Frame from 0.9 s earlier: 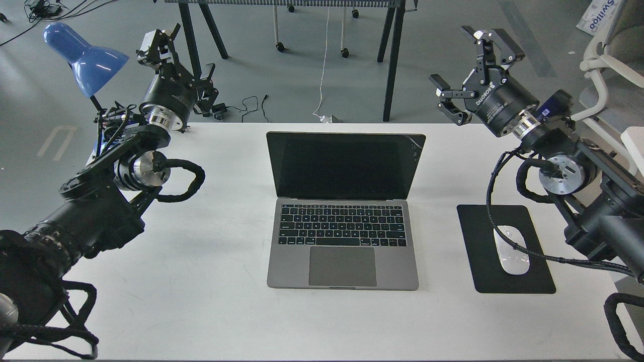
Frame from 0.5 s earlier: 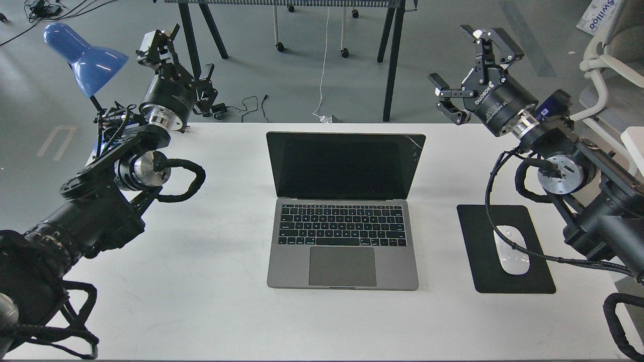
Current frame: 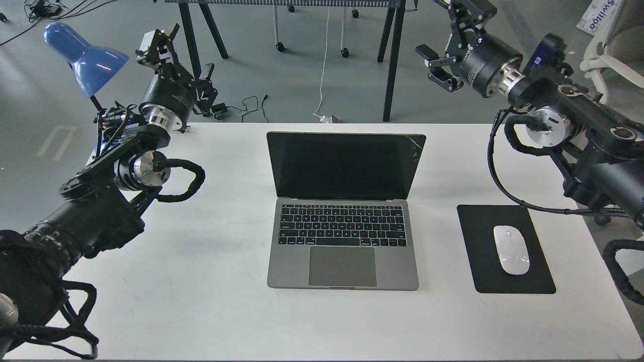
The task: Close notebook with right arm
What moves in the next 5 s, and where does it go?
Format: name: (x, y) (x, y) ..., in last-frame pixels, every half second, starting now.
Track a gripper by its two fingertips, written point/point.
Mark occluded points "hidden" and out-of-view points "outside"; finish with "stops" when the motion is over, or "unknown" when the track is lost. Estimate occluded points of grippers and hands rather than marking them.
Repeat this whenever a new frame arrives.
grey laptop: (344, 210) (344, 210) (344, 210) (344, 217) (343, 241) stops
robot's right gripper: outside/(412, 46) (371, 46)/(388, 79) (353, 71)/(372, 102) (330, 107)/(351, 135) (332, 162)/(352, 191) (345, 211)/(366, 236) (352, 222)/(373, 246) (348, 215)/(369, 240) (425, 12)/(414, 57) (482, 10)/(443, 51) (480, 19)/(438, 58)

